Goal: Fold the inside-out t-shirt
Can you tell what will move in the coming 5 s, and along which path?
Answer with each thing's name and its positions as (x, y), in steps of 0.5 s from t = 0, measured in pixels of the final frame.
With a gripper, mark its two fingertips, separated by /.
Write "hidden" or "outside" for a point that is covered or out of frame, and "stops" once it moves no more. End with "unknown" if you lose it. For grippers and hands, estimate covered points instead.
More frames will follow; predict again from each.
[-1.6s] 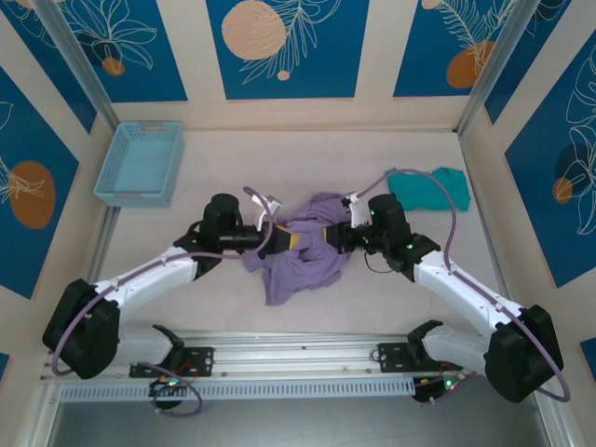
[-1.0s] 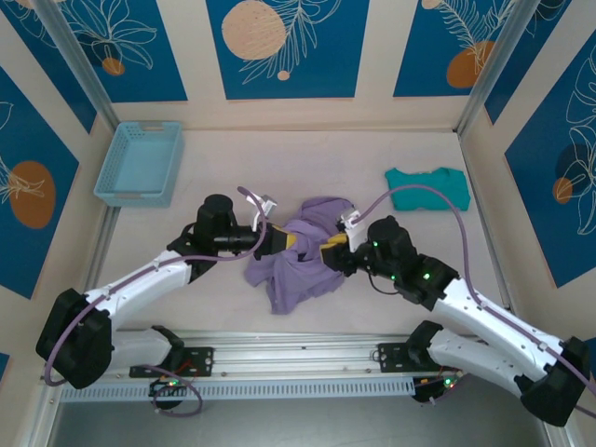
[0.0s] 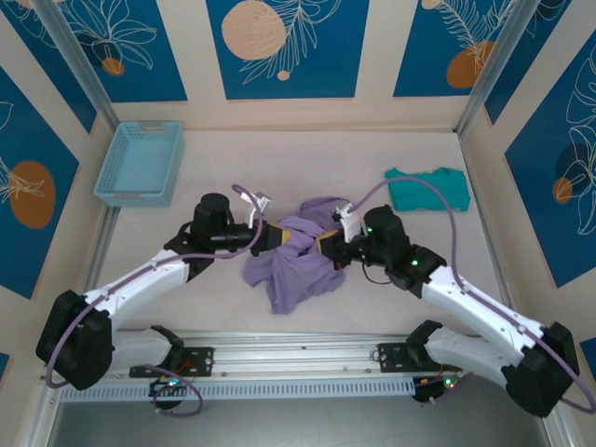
robot's left gripper: (289, 233)/(289, 233) (281, 228)/(281, 228) (274, 232)/(277, 234) (275, 239)/(282, 244) (290, 232)/(301, 240) (304, 236)/(304, 236) (290, 232)/(290, 232) (270, 222)/(270, 222) (279, 226)/(279, 226) (279, 227)/(279, 227) (270, 223)/(270, 223)
robot's right gripper: (318, 240)/(318, 240) (333, 245)/(333, 245) (323, 235)/(323, 235) (320, 230)/(320, 230) (320, 230)/(320, 230) (322, 229)/(322, 229) (340, 221)/(340, 221) (342, 228)/(342, 228) (314, 246)/(328, 235) (311, 232)/(314, 230) (316, 222)/(316, 222)

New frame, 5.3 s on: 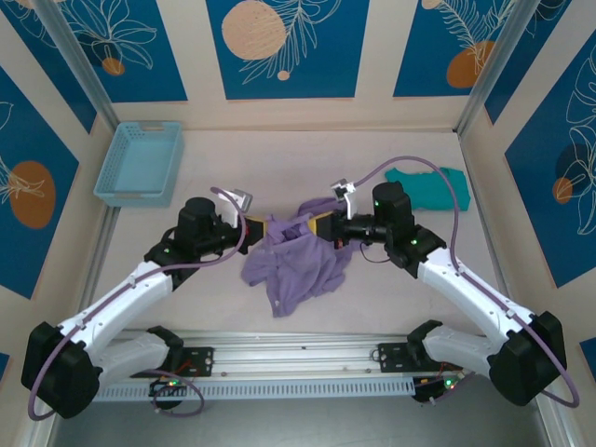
robot's left gripper: (267, 224)/(267, 224) (278, 226)/(278, 226) (278, 226)/(278, 226) (278, 228)/(278, 228) (273, 224)/(273, 224) (260, 225)/(264, 226) (268, 238)/(276, 241) (274, 236)/(282, 239) (289, 227)/(289, 227) (293, 238)/(293, 238) (289, 239)/(289, 239)
robot's right gripper: (309, 222)/(309, 222) (305, 237)/(312, 231) (300, 238)/(310, 224) (301, 228)/(301, 228) (311, 220)/(311, 220) (308, 214)/(308, 213) (304, 210)/(305, 210) (305, 211)/(305, 211) (322, 214)/(323, 214) (320, 213)/(324, 212) (309, 237)/(315, 226)

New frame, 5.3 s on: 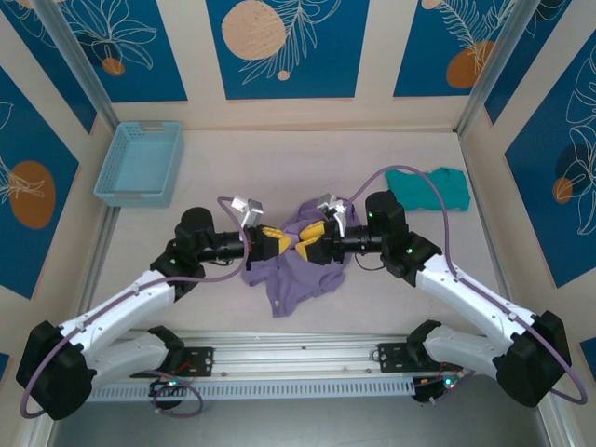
robot's left gripper: (289, 239)/(289, 239) (289, 239)/(289, 239) (283, 238)/(290, 250) (287, 241)/(287, 241) (266, 236)/(269, 238) (272, 232)/(282, 245) (286, 239)/(286, 239) (279, 239)/(279, 239) (276, 236)/(276, 236) (272, 238)/(272, 238) (269, 239)/(269, 239)
robot's right gripper: (297, 247)/(300, 236) (295, 244)/(295, 243) (298, 233)/(298, 232) (301, 229)/(302, 228) (289, 239)/(289, 239) (287, 229)/(287, 229) (290, 231)/(294, 229) (318, 241)/(332, 237) (309, 237)/(311, 237) (325, 219)/(325, 219) (344, 213)/(344, 213)

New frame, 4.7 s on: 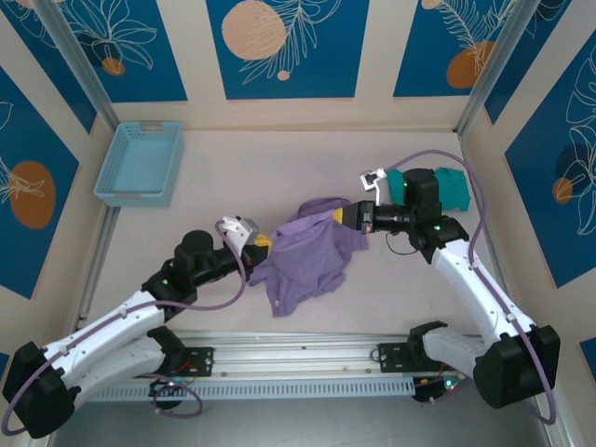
robot's left gripper: (271, 240)/(271, 240) (268, 237)/(269, 237) (282, 238)/(282, 238) (281, 245)/(281, 245) (280, 242)/(280, 242) (278, 249)/(278, 249) (278, 251)/(278, 251) (279, 251)/(279, 251) (277, 249)/(277, 249) (274, 244)/(274, 244) (274, 244)/(274, 244)
robot's right gripper: (334, 214)/(334, 214) (343, 219)/(343, 219) (323, 233)/(331, 230) (298, 257)/(300, 251) (284, 280)/(285, 274) (296, 265)/(297, 259) (293, 269)/(294, 264) (289, 267)/(293, 257) (291, 263)/(292, 263) (297, 262)/(298, 261) (299, 260)/(301, 256)

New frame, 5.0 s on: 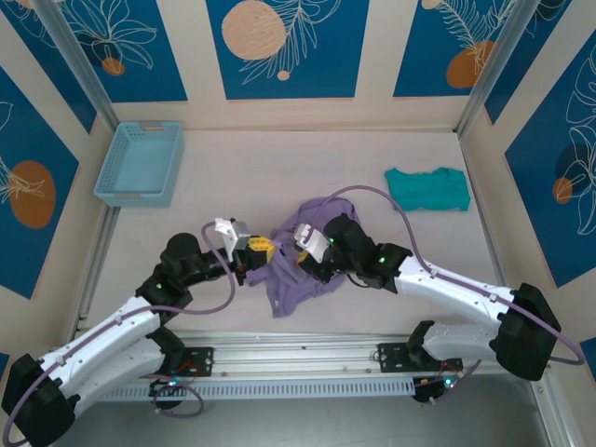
robot's left gripper: (274, 244)/(274, 244) (270, 239)/(270, 239) (274, 244)/(274, 244) (275, 246)/(275, 247) (277, 239)/(277, 239) (288, 242)/(288, 242) stops
robot's right gripper: (299, 260)/(301, 257) (303, 260)/(303, 259) (297, 256)/(307, 240) (291, 260)/(294, 250) (307, 244)/(307, 244) (315, 248)/(318, 245) (322, 251)/(329, 241) (303, 261)/(309, 252) (297, 256)/(299, 253) stops

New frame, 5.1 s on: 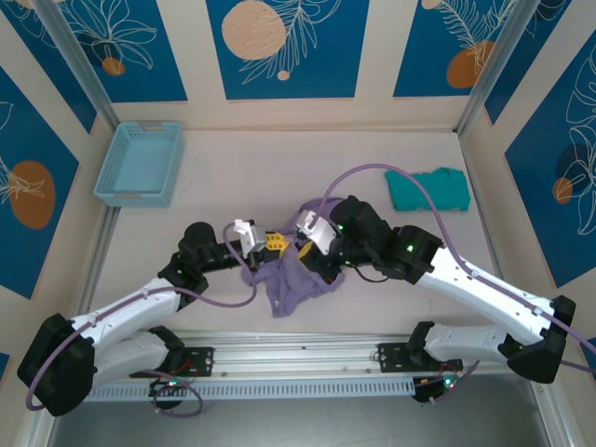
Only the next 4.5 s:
purple t-shirt: (304, 254) (304, 254) (304, 253) (306, 243) (308, 232) (296, 231) (279, 244) (285, 249) stops
robot's left gripper: (288, 241)/(288, 241) (281, 238)/(281, 238) (258, 232)/(258, 232) (248, 230)/(248, 230) (238, 213)/(238, 213) (186, 149)/(186, 149) (166, 166)/(166, 166) (190, 183)/(190, 183) (195, 183)/(195, 183) (196, 183)/(196, 183)
robot's right gripper: (300, 256)/(301, 256) (320, 249)/(328, 240) (340, 229)/(358, 225) (333, 242)/(337, 241) (365, 191)/(365, 191) (391, 189)/(392, 190) (343, 266)/(349, 266) (364, 237)/(378, 238) (352, 248)/(372, 243) (362, 240)/(363, 240)

